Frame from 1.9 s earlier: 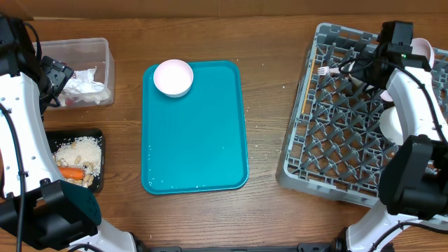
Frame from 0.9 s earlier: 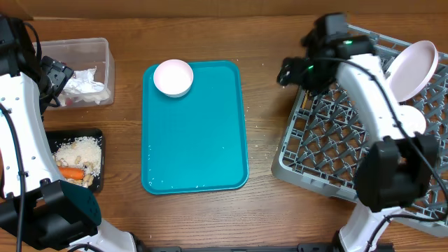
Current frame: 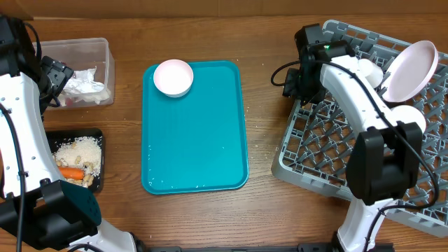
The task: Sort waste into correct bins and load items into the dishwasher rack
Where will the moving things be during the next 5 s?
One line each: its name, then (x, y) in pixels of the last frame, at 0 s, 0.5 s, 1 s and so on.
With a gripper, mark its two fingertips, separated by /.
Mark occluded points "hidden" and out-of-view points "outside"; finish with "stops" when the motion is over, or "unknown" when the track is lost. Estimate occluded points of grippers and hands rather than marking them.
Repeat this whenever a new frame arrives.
grey dishwasher rack: (379, 122) (379, 122) (379, 120) (368, 108) (357, 95) (353, 90) stops
pink plate: (410, 71) (410, 71) (406, 69) (382, 54) (363, 40) (357, 34) stops
white bowl: (405, 125) (405, 125) (405, 122) (389, 105) (375, 89) (370, 83) stops
small white cup: (368, 73) (368, 73) (365, 73) (343, 65) (326, 55) (320, 50) (320, 50) hidden hidden hidden hidden
robot's left gripper: (40, 115)/(62, 81) (40, 115)/(62, 81) (40, 115)/(62, 81) (40, 115)/(62, 81) (40, 115)/(62, 81) (40, 115)/(62, 81) (40, 115)/(62, 81) (40, 115)/(62, 81) (40, 115)/(62, 81) (38, 109)/(59, 74) (108, 77)/(134, 56)
robot's right gripper: (288, 95)/(304, 98) (292, 104)/(300, 105) (296, 112)/(300, 112) (289, 116)/(294, 115) (276, 111)/(280, 110) (273, 103)/(277, 103) (265, 98)/(283, 96) (229, 75)/(258, 75) (219, 62)/(245, 62) stops

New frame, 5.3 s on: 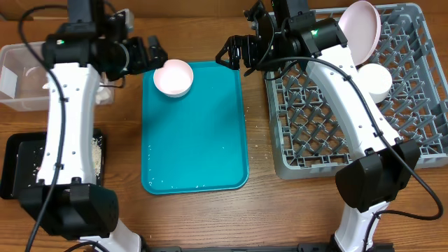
pink bowl: (174, 78) (174, 79) (174, 80) (174, 83) (181, 95) (187, 104) stops
robot's left gripper: (137, 65)/(170, 56) (159, 69)/(193, 72) (166, 87)/(192, 91) (171, 96)/(190, 99) (182, 107)/(197, 108) (206, 112)/(221, 113) (190, 99)/(209, 97) (151, 67)/(171, 59) (86, 75)/(106, 48) (77, 79)/(100, 52) (77, 79)/(99, 53)
robot's right gripper: (218, 62)/(245, 62) (218, 62)/(245, 62) (218, 62)/(245, 62) (218, 62)/(245, 62) (218, 62)/(245, 62) (218, 62)/(245, 62) (218, 62)/(245, 62) (218, 62)/(245, 62) (217, 61)/(244, 61) (196, 82)/(227, 77) (202, 102)/(220, 101)

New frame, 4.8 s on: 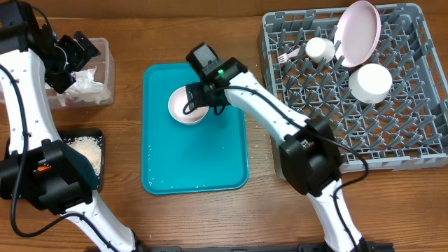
pink bowl: (188, 105) (188, 105) (193, 106) (248, 76) (326, 61) (395, 86) (415, 101) (403, 109) (408, 113) (417, 116) (426, 120)
robot's right gripper: (195, 102)/(219, 99) (208, 102)/(215, 101) (213, 104)/(213, 104) (255, 77)/(255, 77) (364, 64)/(364, 64) (403, 96)/(404, 96) (428, 125)/(429, 125) (410, 126)/(411, 126) (383, 116)/(383, 116) (408, 123)/(408, 123) (429, 135)/(429, 136)

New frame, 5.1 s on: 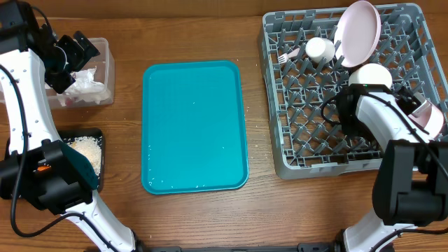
pink bowl: (428, 120) (407, 118) (387, 126) (374, 132) (371, 133) (371, 133) (370, 134) (364, 136) stops
robot's right gripper: (427, 135)/(427, 135) (410, 139)/(410, 139) (378, 131)/(395, 144) (372, 103)/(399, 126) (391, 111)/(404, 121) (385, 125)/(388, 127) (375, 128)/(377, 129) (353, 128)/(353, 128) (347, 105)/(364, 116) (353, 135)/(388, 150) (352, 151)/(390, 170)

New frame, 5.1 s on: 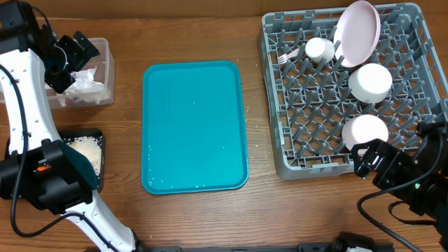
robot's left gripper: (76, 79)/(99, 53) (76, 79)/(99, 53) (76, 79)/(99, 53) (76, 79)/(99, 53) (76, 79)/(99, 53) (76, 79)/(99, 53) (76, 79)/(99, 53) (76, 79)/(99, 53) (78, 78)/(100, 52) (116, 82)/(146, 61) (112, 119)/(148, 111)
robot's right gripper: (353, 148)/(391, 166) (312, 123)/(348, 126) (312, 136)/(347, 132) (324, 138)/(361, 135) (328, 139)/(365, 138) (328, 141)/(364, 142) stops

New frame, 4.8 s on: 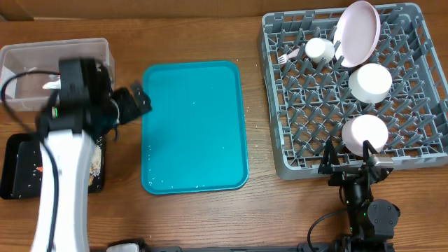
robot's left gripper: (117, 116)/(148, 100) (112, 135)/(150, 133) (113, 147)/(151, 146) stops

